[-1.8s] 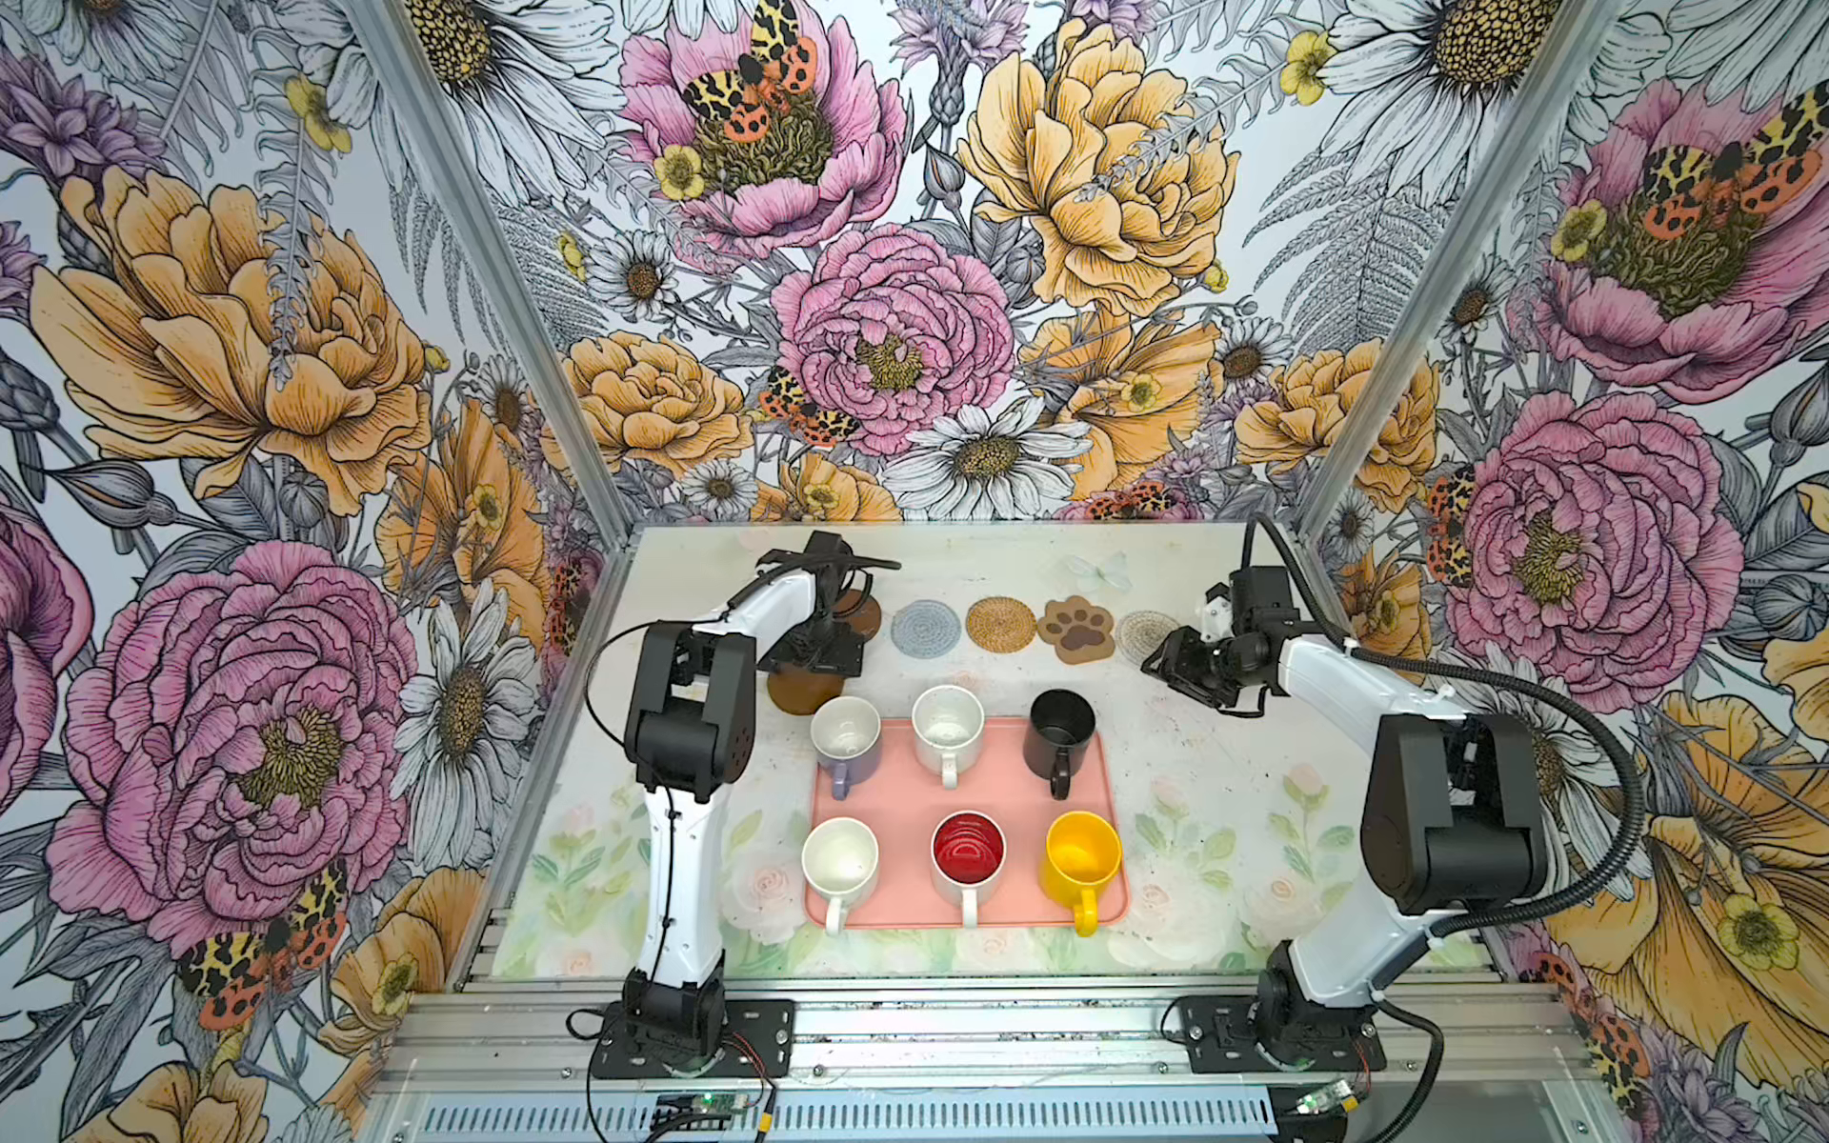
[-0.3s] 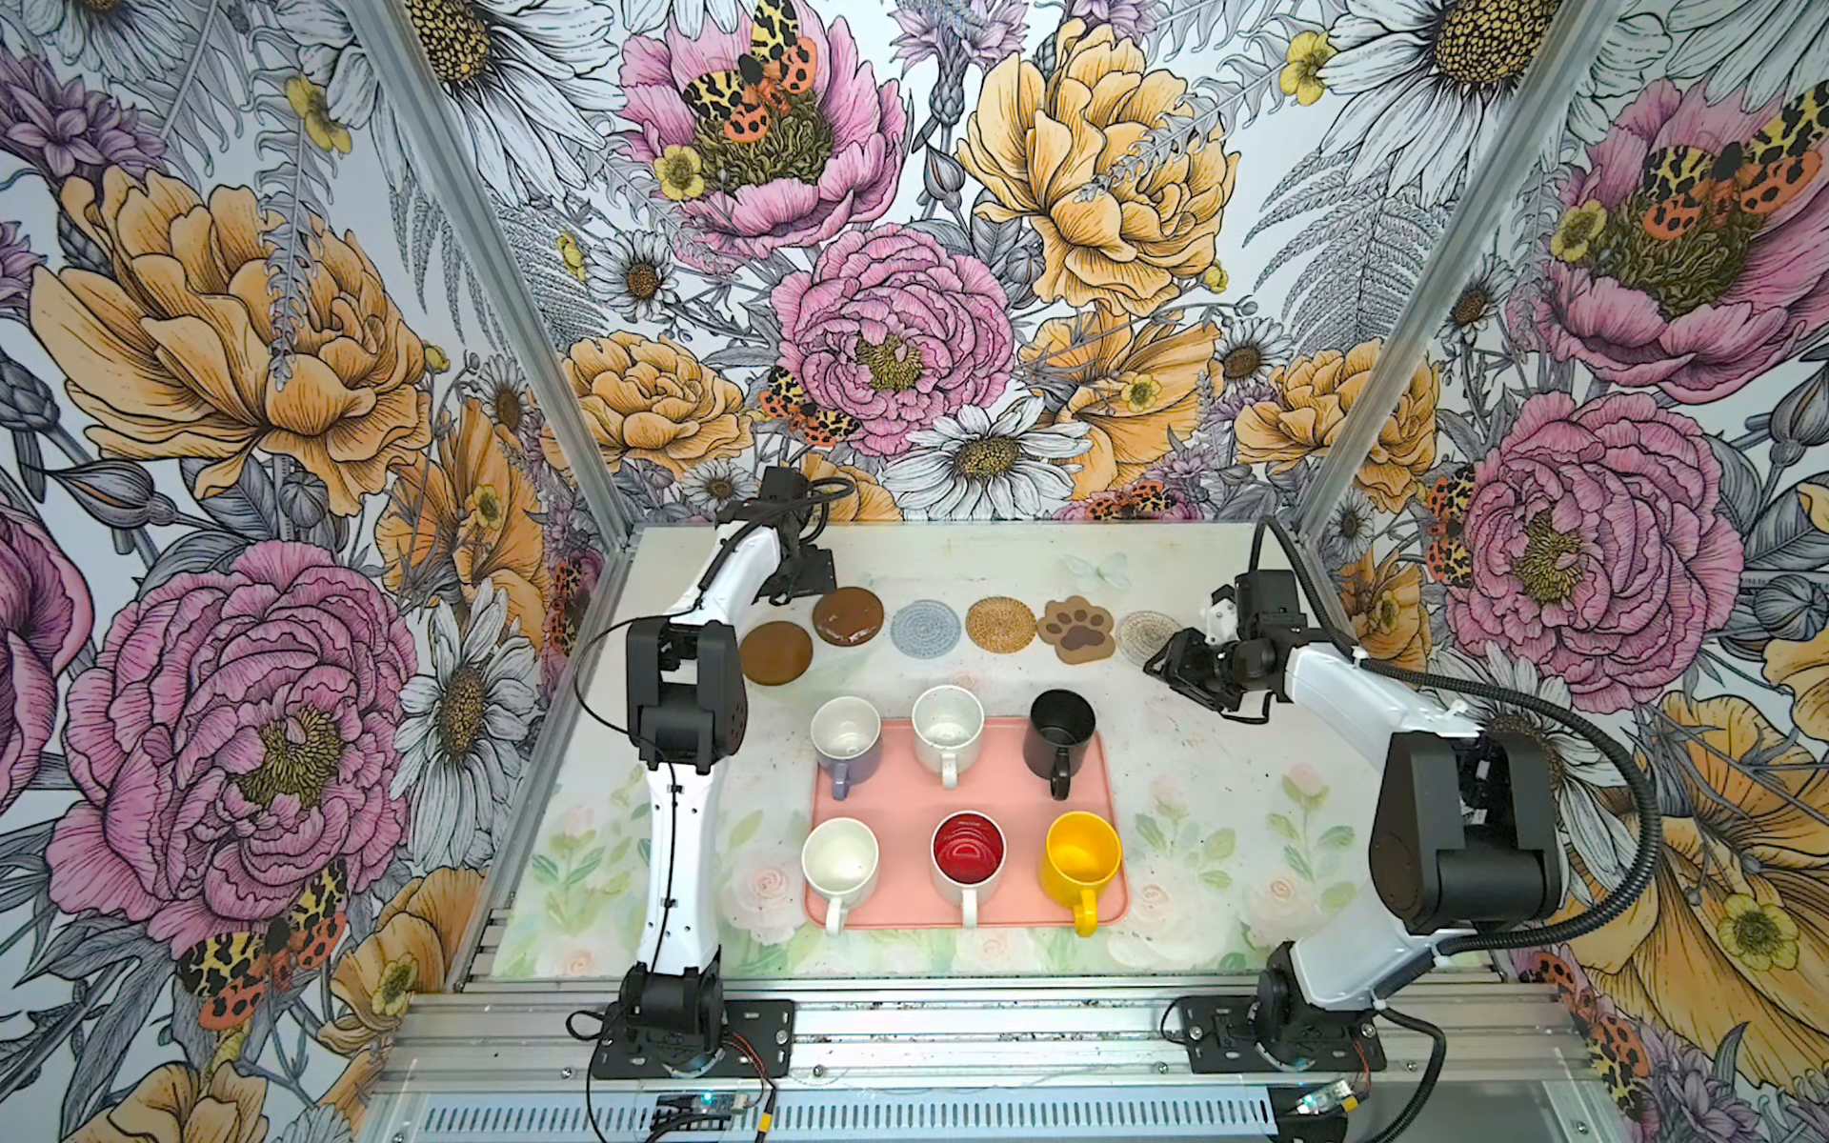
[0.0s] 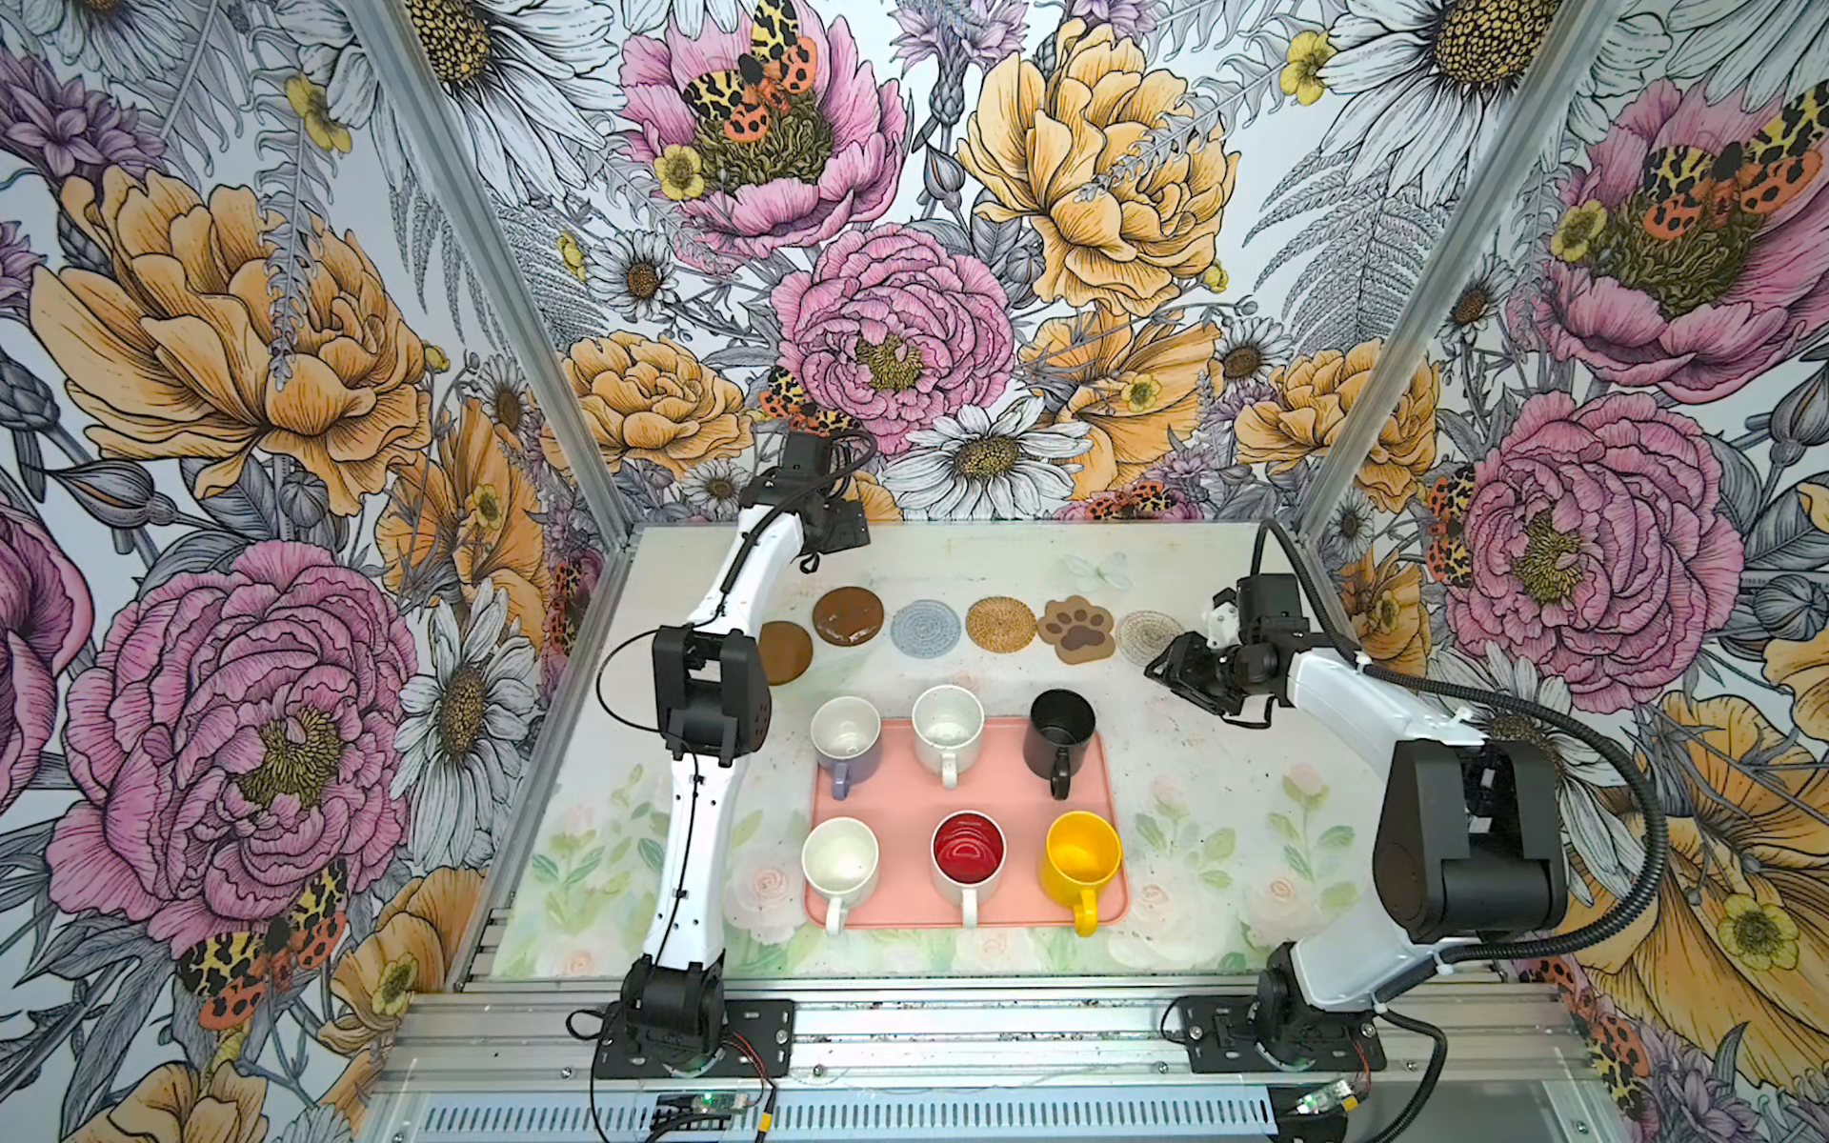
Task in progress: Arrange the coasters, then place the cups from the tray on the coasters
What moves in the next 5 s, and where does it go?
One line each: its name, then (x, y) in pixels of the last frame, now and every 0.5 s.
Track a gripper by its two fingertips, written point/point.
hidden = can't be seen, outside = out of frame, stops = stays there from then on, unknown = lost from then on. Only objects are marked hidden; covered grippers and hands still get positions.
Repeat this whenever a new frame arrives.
left gripper: (837, 554)/(849, 551) (863, 583)/(874, 580) (855, 594)/(866, 592) (856, 598)/(867, 595) (857, 601)/(868, 599) (855, 594)/(866, 592) (826, 612)/(837, 609) (789, 694)/(800, 692) (765, 694)/(777, 690) (764, 696)/(775, 690) (766, 680)/(777, 674)

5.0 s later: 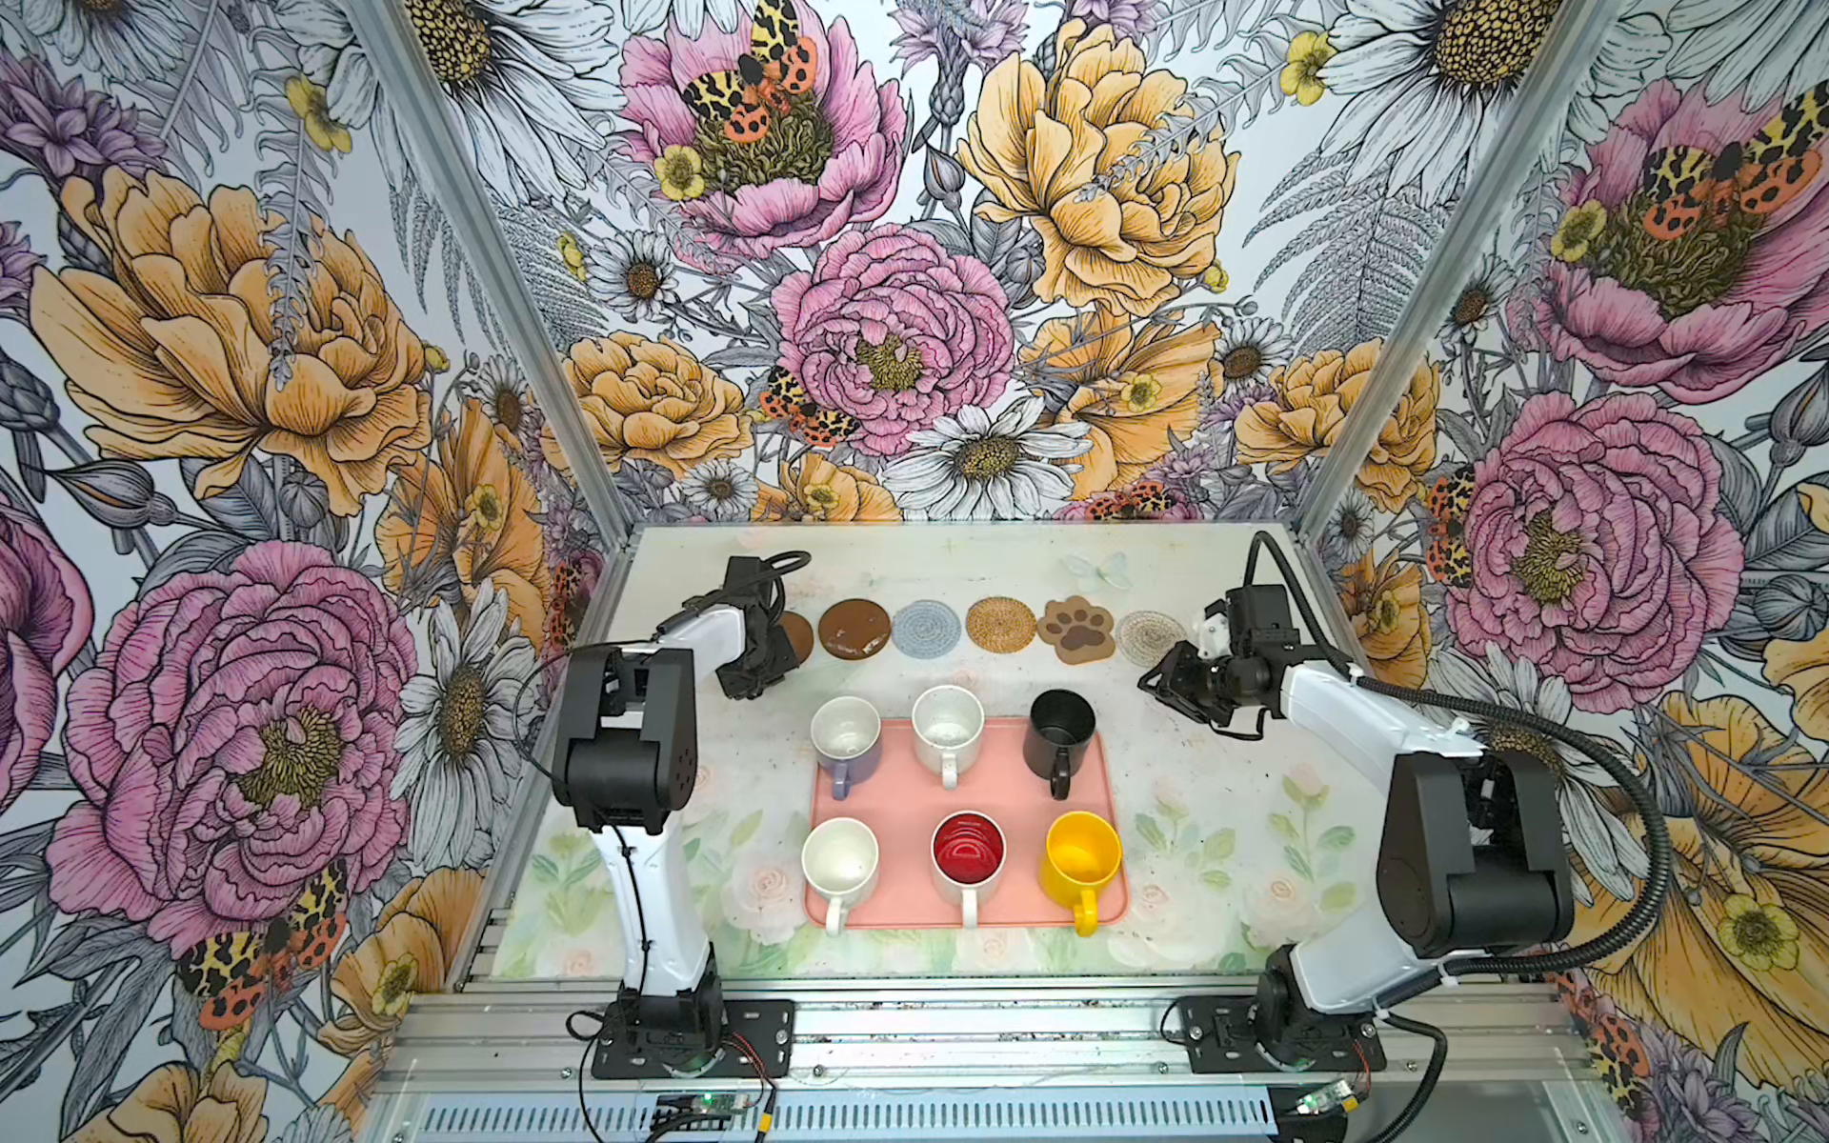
left gripper: (766, 680)/(777, 674) (763, 669)/(774, 663) (765, 667)/(777, 661) (802, 640)/(820, 632) (857, 639)/(888, 630) (874, 645)/(910, 639) (881, 652)/(917, 648) (879, 654)/(917, 652) (862, 654)/(903, 652) stops
right gripper: (1137, 686)/(1146, 677) (1135, 677)/(1143, 669) (1135, 677)/(1143, 668) (1137, 668)/(1146, 659) (1099, 698)/(1110, 675) (1075, 731)/(1086, 704) (1057, 764)/(1069, 733) (1048, 779)/(1071, 759) (1044, 782)/(1077, 773) stops

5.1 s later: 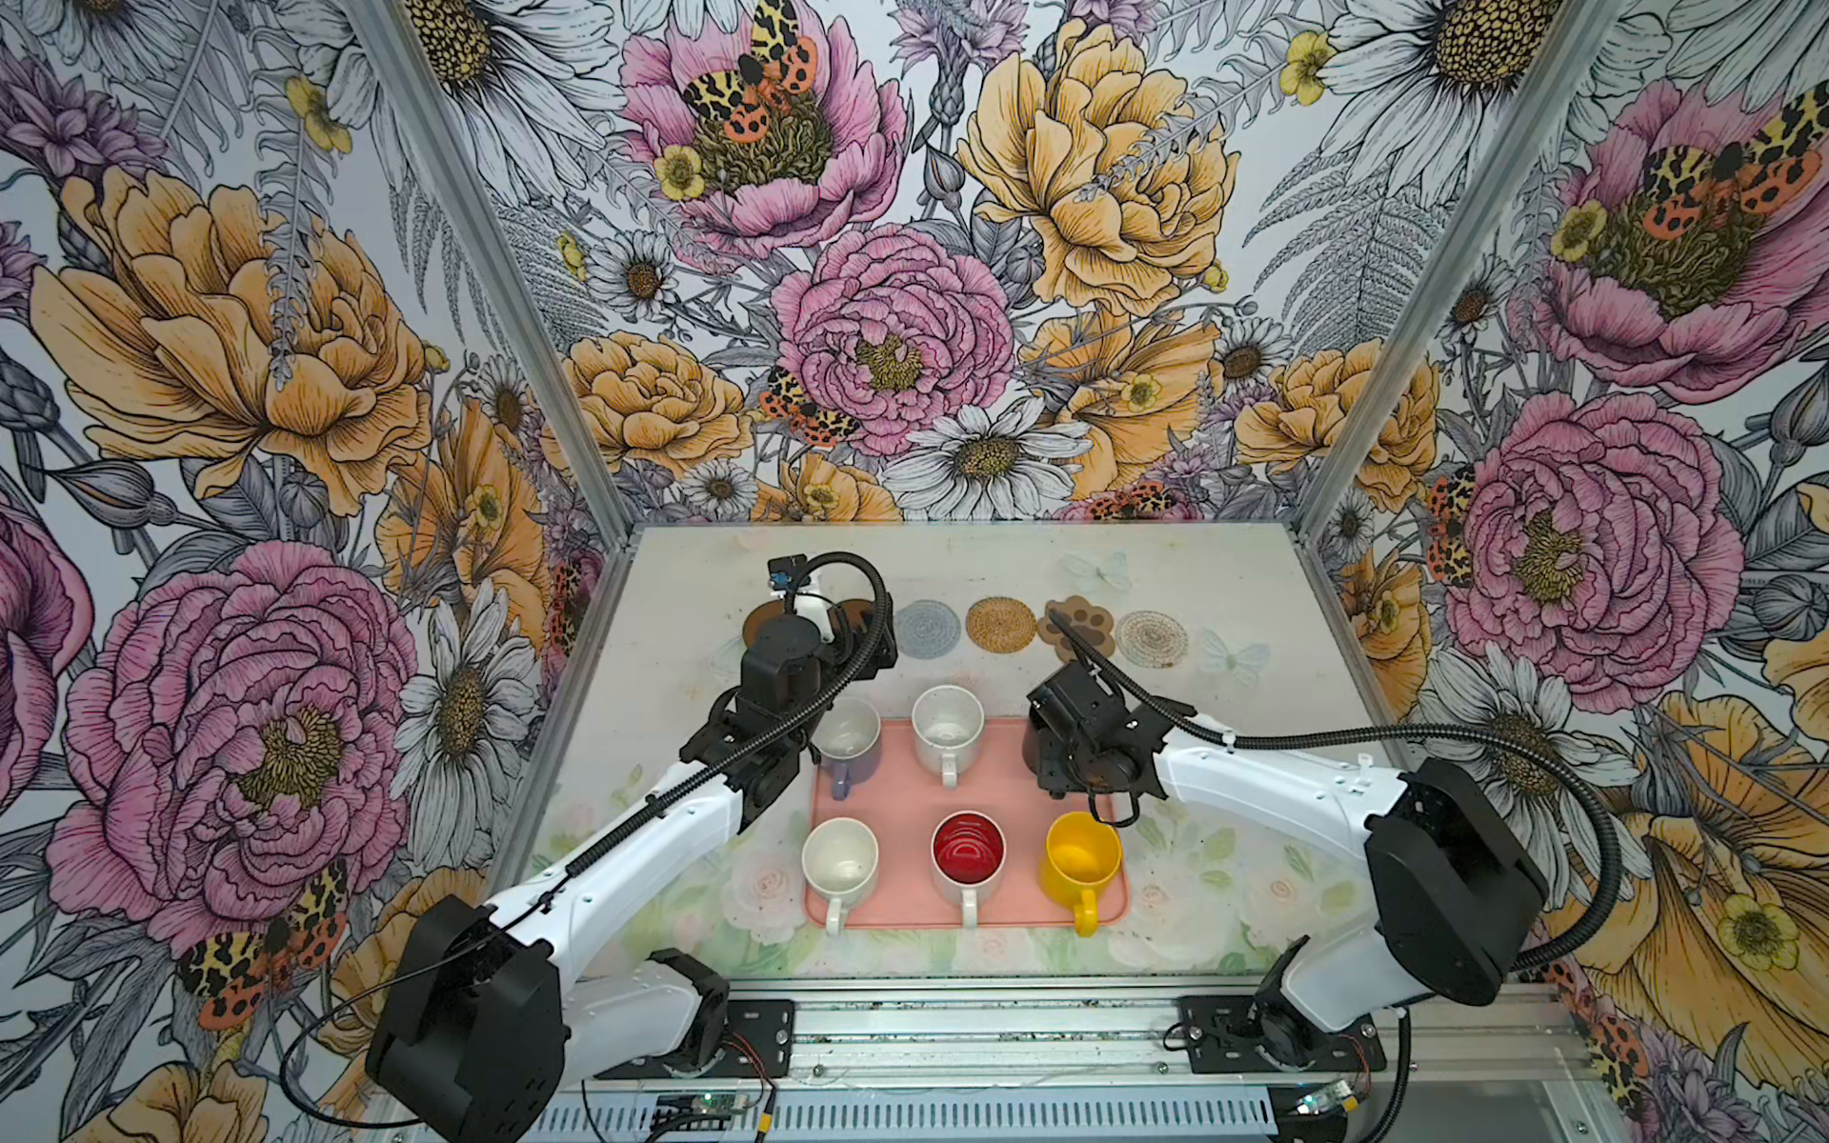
black mug: (1060, 737) (1060, 737) (1060, 737) (1060, 737) (1061, 735) (1066, 719) (1085, 687) (1115, 641) (1153, 592) stops
right gripper: (1040, 780)/(1075, 780) (1045, 780)/(1070, 780) (1049, 780)/(1066, 780) (1049, 780)/(1066, 780) (1049, 776)/(1066, 776) (1054, 762)/(1072, 762) (1075, 732)/(1092, 732) (1108, 687)/(1125, 687) (1148, 636)/(1165, 636) stops

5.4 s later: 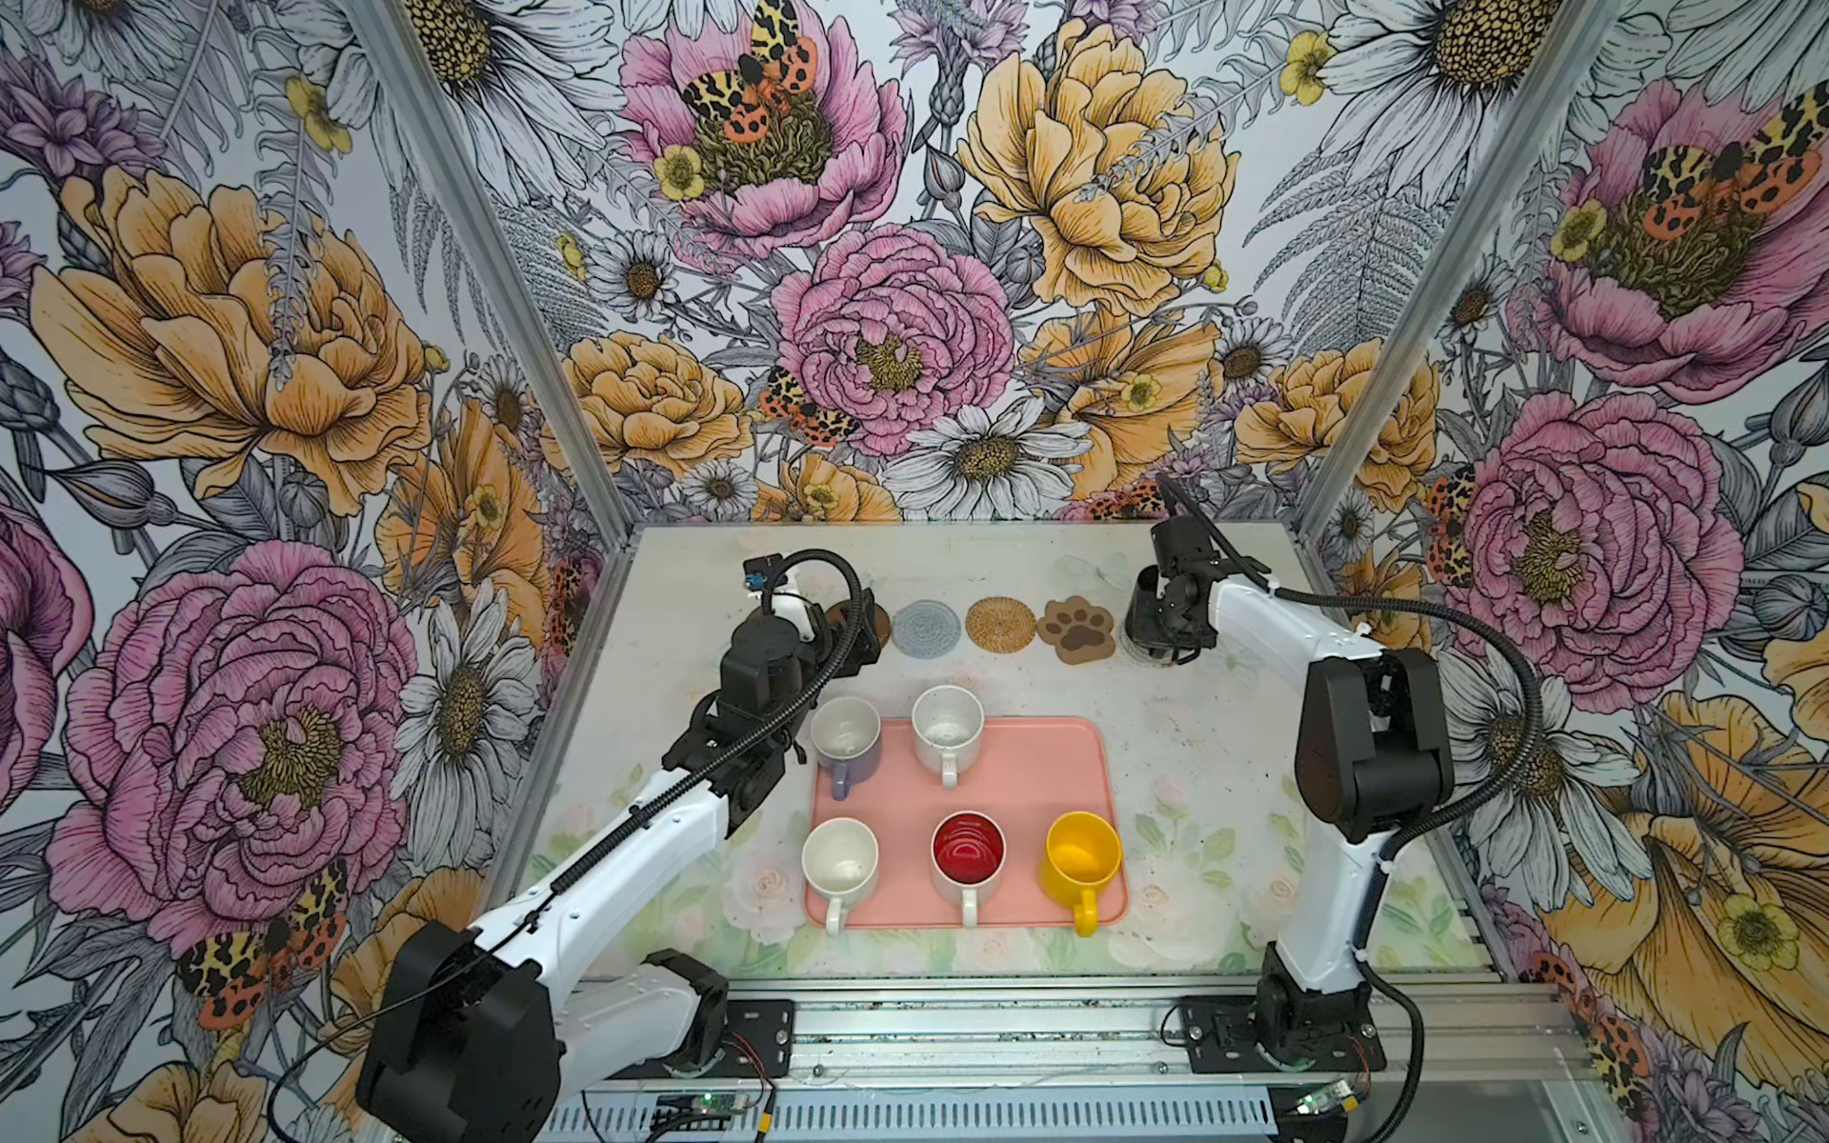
left gripper: (832, 654)/(872, 652) (832, 654)/(872, 652) (832, 654)/(872, 652) (831, 655)/(872, 652) (829, 657)/(869, 654) (825, 660)/(865, 657) (814, 691)/(853, 689) (803, 726)/(840, 726) (812, 760)/(849, 760) (823, 766)/(857, 766) (826, 769)/(860, 769)
right gripper: (1152, 643)/(1169, 643) (1150, 647)/(1167, 647) (1147, 649)/(1168, 649) (1140, 649)/(1175, 649) (1140, 646)/(1175, 646) (1150, 622)/(1179, 626) (1119, 622)/(1130, 608) (1077, 634)/(1072, 597) (1069, 637)/(1060, 600) stops

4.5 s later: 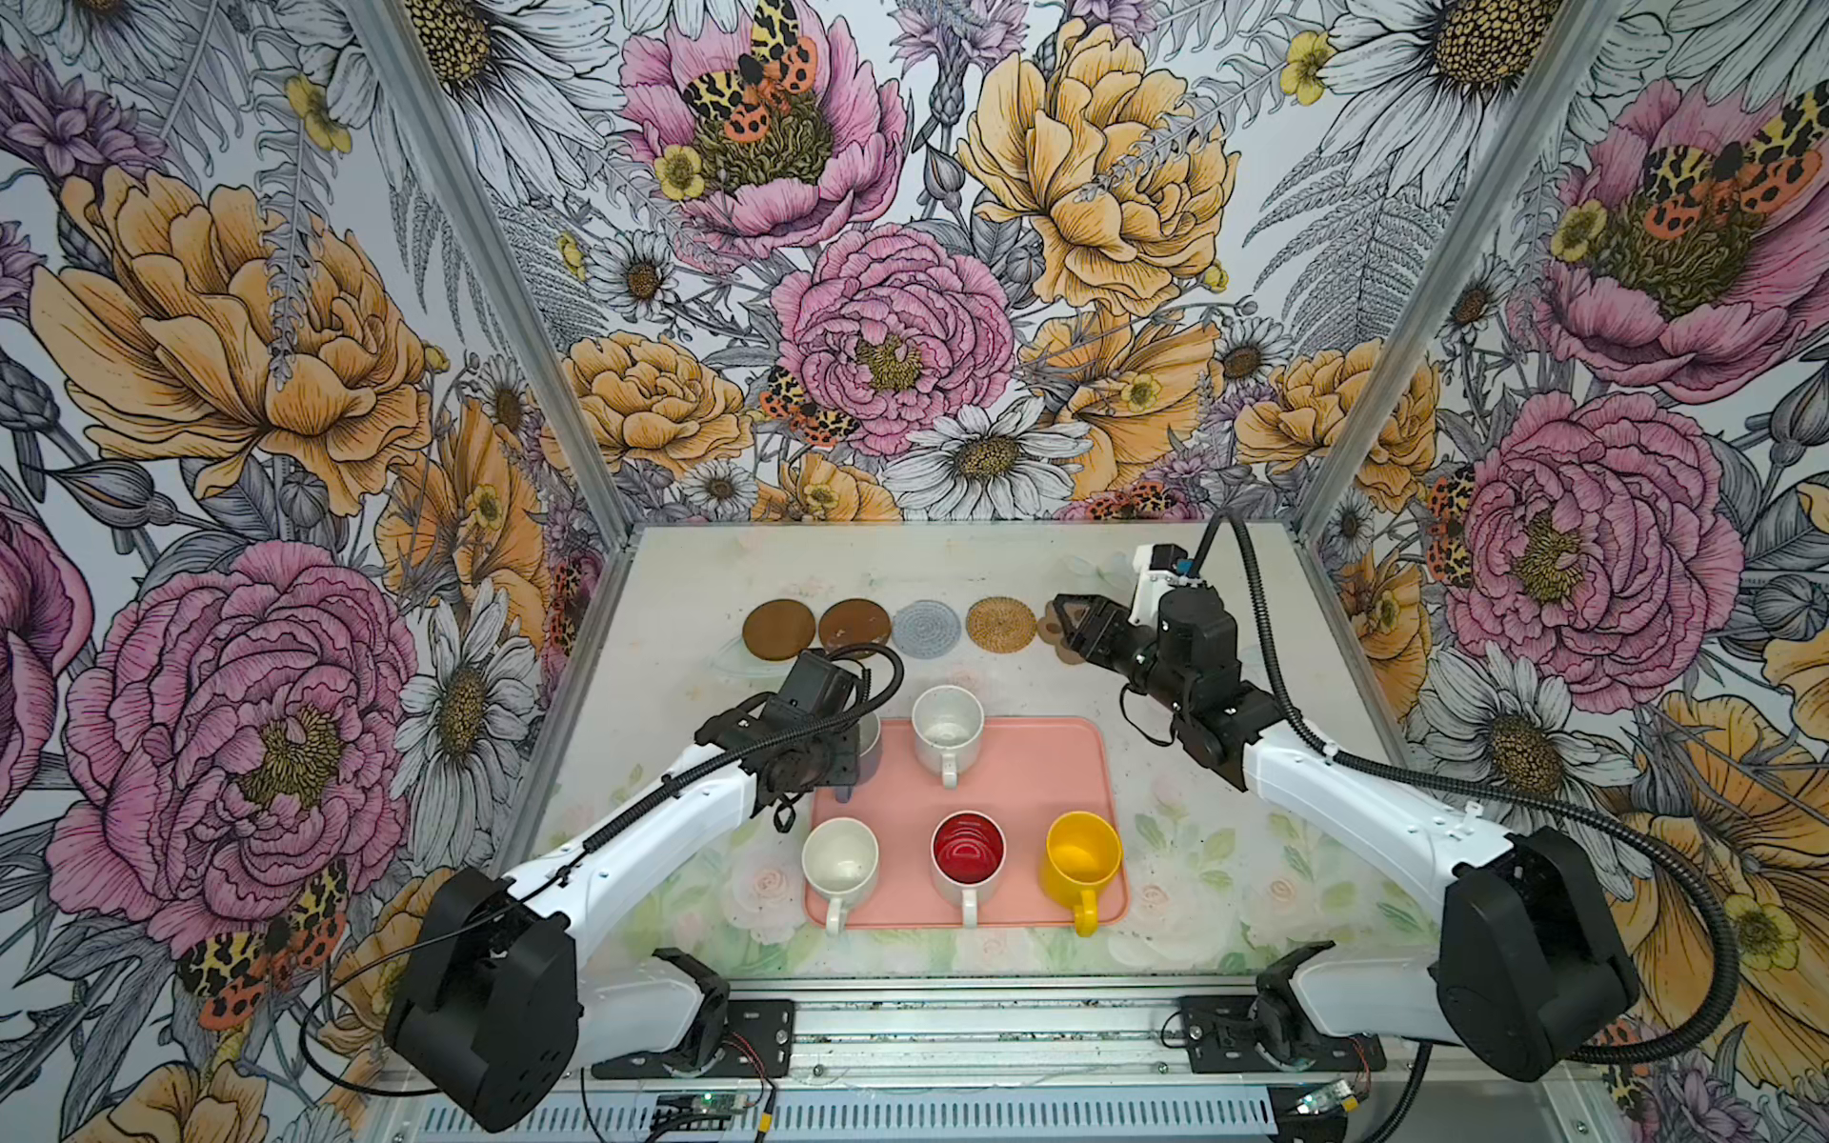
lavender mug with white interior: (846, 740) (846, 740) (846, 740) (846, 740) (846, 740) (844, 737) (840, 732) hidden hidden (777, 606) (776, 606)
left gripper: (823, 766)/(857, 766) (826, 769)/(860, 769) (829, 780)/(863, 780) (832, 781)/(858, 781) (836, 782)/(854, 782) (836, 779)/(850, 779) (832, 767)/(846, 767) (810, 716)/(824, 716) (790, 665)/(804, 665) (784, 644)/(798, 644) (783, 640)/(797, 640)

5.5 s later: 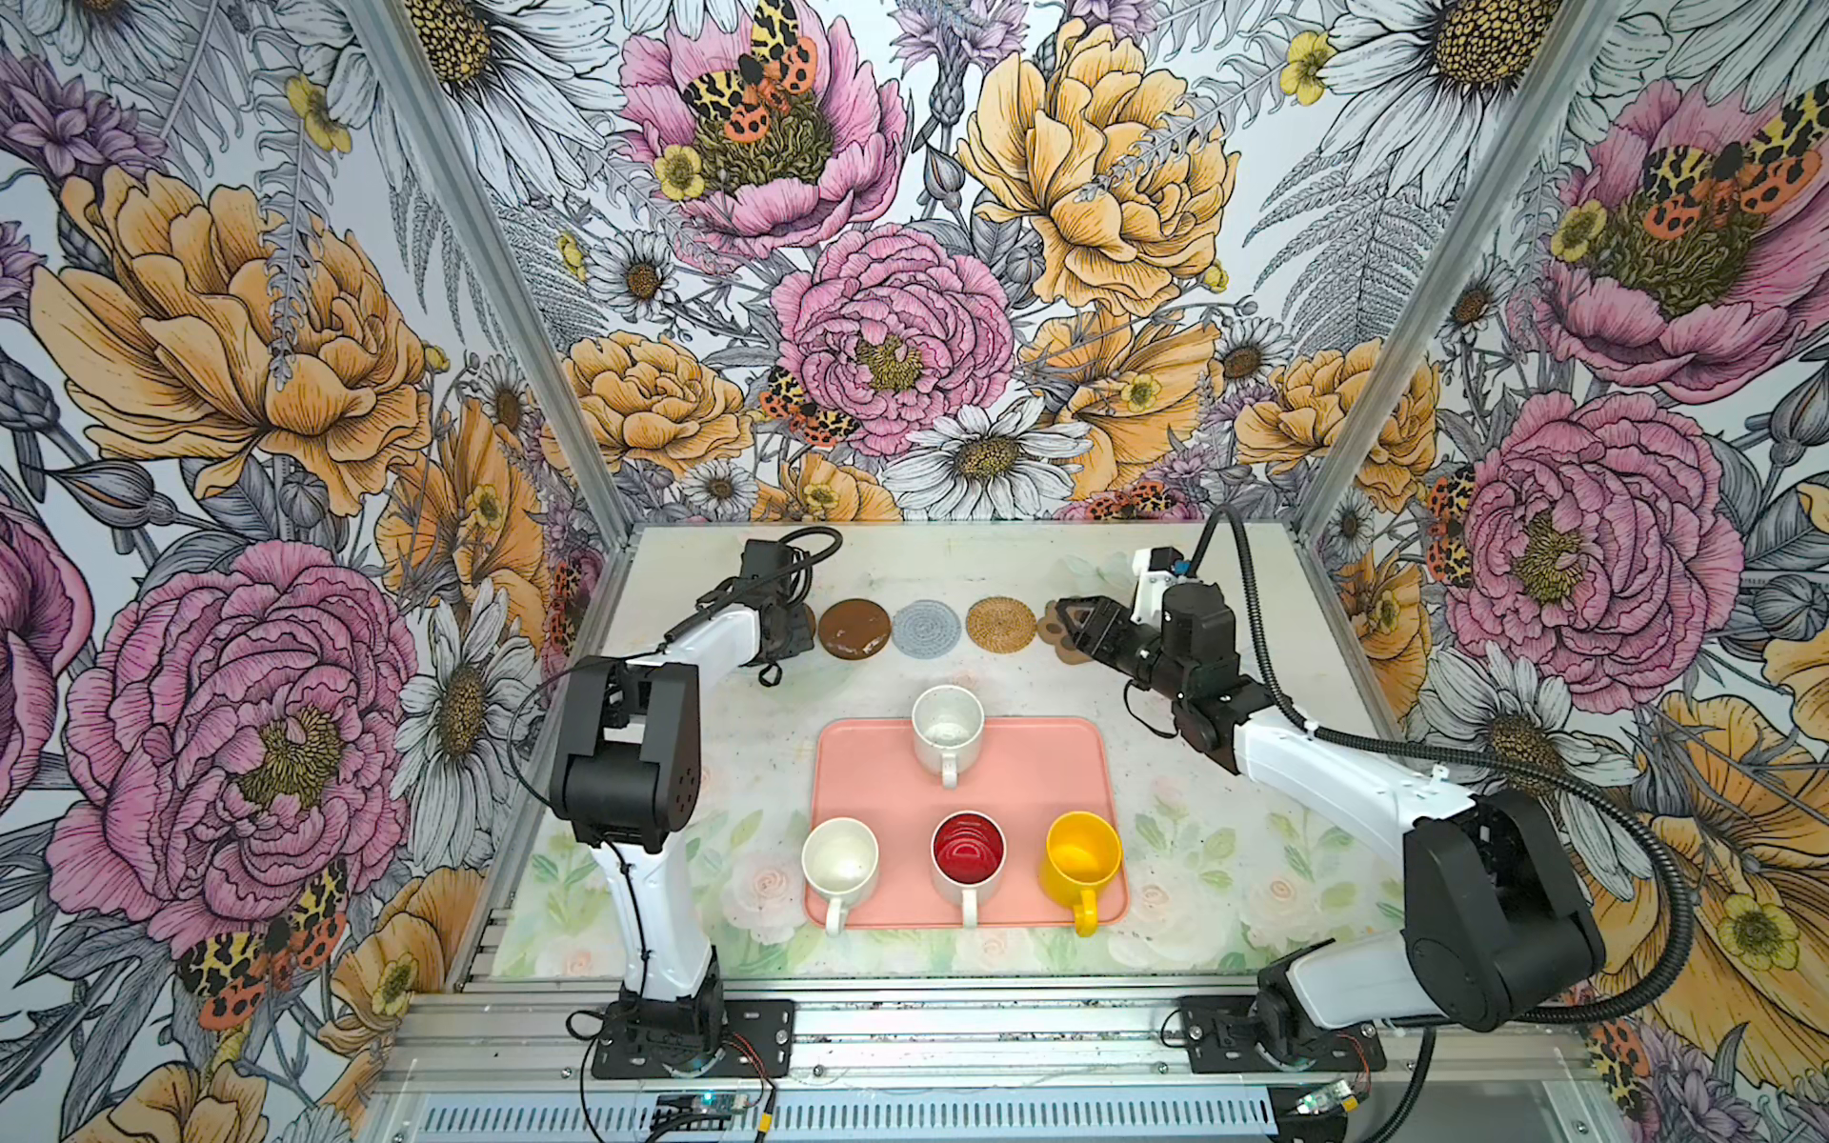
left gripper: (783, 640)/(797, 640) (780, 637)/(803, 637) (774, 634)/(812, 634) (784, 628)/(821, 627) (801, 626)/(838, 623) (869, 649)/(909, 646) (864, 657)/(904, 654) (856, 660)/(896, 658) stops
right gripper: (1069, 637)/(1057, 603) (1066, 640)/(1055, 606) (1066, 640)/(1055, 606) (1066, 643)/(1055, 609) (1058, 650)/(1047, 616) (997, 680)/(989, 646) (968, 748)/(962, 714) (949, 789)/(947, 755) (931, 791)/(939, 761) (928, 785)/(950, 769) (940, 779)/(956, 771)

